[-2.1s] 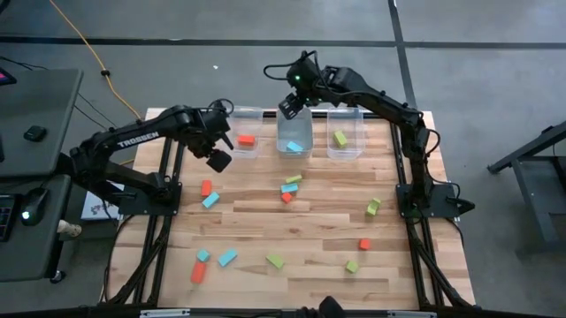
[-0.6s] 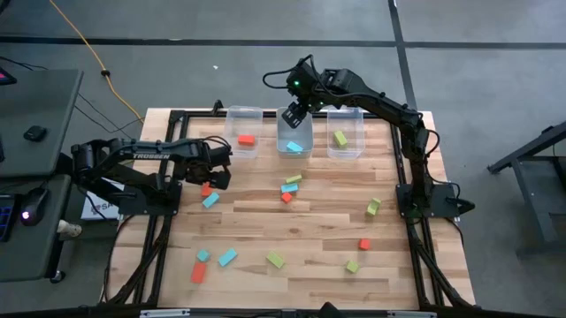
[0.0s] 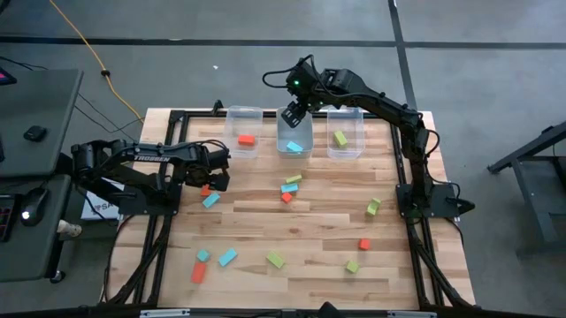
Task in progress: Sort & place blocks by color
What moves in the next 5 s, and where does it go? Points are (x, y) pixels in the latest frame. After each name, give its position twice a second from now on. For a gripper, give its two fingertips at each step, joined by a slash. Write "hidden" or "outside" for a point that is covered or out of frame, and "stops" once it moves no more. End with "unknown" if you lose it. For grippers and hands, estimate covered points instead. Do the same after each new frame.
red rectangular block: (206, 188) (206, 188) (207, 189) (207, 188) (210, 184) hidden (236, 127) hidden hidden hidden hidden
robot's left gripper: (201, 186)/(211, 188) (200, 186)/(210, 188) (202, 186)/(213, 189) (205, 186)/(210, 187) (211, 183)/(215, 185) (228, 165)/(231, 168) (235, 130)/(238, 133) (241, 115)/(244, 118) (242, 124)/(244, 127) stops

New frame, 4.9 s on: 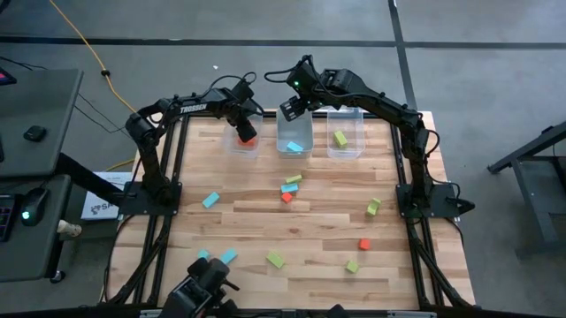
robot's left gripper: (245, 125)/(246, 128) (244, 127)/(246, 130) (244, 126)/(246, 131) (242, 126)/(246, 133) (241, 113)/(245, 120) (240, 117)/(244, 125) (242, 125)/(245, 133) stops
robot's right gripper: (295, 105)/(304, 100) (294, 106)/(304, 101) (294, 107)/(303, 101) (294, 107)/(303, 101) (297, 126)/(306, 119) (303, 156)/(310, 148) (308, 188)/(316, 180) (325, 208)/(333, 199) (347, 225)/(355, 217) (356, 240)/(363, 231) (364, 251)/(370, 241)

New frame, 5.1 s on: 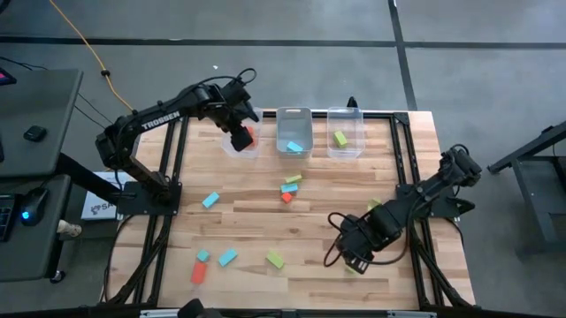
robot's left gripper: (242, 131)/(246, 138) (246, 138)/(249, 146) (238, 155)/(242, 163) (241, 169)/(244, 178) (242, 170)/(244, 179) (242, 170)/(244, 179) (242, 170)/(244, 179) (242, 169)/(243, 179) stops
robot's right gripper: (363, 255)/(370, 244) (363, 267)/(367, 255) (359, 267)/(363, 252) (352, 276)/(359, 261) (349, 278)/(357, 265) (348, 274)/(357, 261) (348, 273)/(356, 261) (350, 274)/(358, 261) (352, 269)/(356, 264) (341, 258)/(346, 253) (333, 213)/(339, 209)

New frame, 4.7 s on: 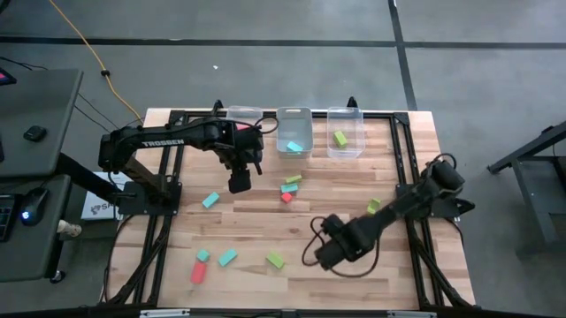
robot's right gripper: (335, 246)/(340, 241) (333, 192)/(339, 189) (336, 147)/(341, 143) (339, 113)/(343, 109) (338, 112)/(342, 109) (340, 123)/(344, 120) (342, 129)/(346, 126) (344, 130)/(349, 126) (342, 131)/(348, 127) stops

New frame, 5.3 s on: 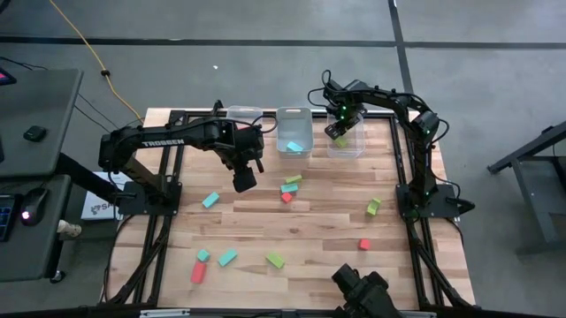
robot's left gripper: (246, 168)/(249, 177) (243, 166)/(247, 175) (234, 174)/(238, 182) (263, 169)/(262, 180) (285, 167)/(281, 177) (289, 178)/(288, 187) (290, 181)/(293, 190) (287, 179)/(293, 186) (284, 182)/(290, 190) (283, 187)/(290, 195) (283, 190)/(289, 197)
robot's right gripper: (340, 135)/(346, 130) (342, 131)/(349, 124) (340, 121)/(348, 114) (337, 117)/(346, 110) stops

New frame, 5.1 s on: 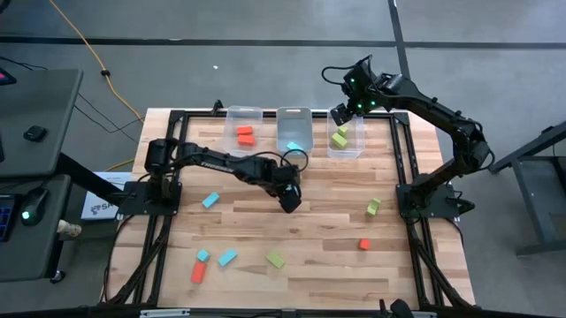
robot's left gripper: (284, 191)/(290, 198) (283, 194)/(289, 201) (285, 194)/(287, 198) (280, 192)/(282, 195) (268, 156)/(270, 160) (244, 122)/(247, 125) (237, 118)/(240, 121) stops
robot's right gripper: (338, 114)/(348, 109) (338, 114)/(348, 109) (338, 114)/(348, 109) (338, 115)/(347, 109) (338, 115)/(348, 110) (334, 120)/(343, 114) (327, 129)/(337, 124) (322, 135)/(332, 130) (322, 135)/(332, 130) (320, 136)/(331, 132) (319, 139)/(329, 134)

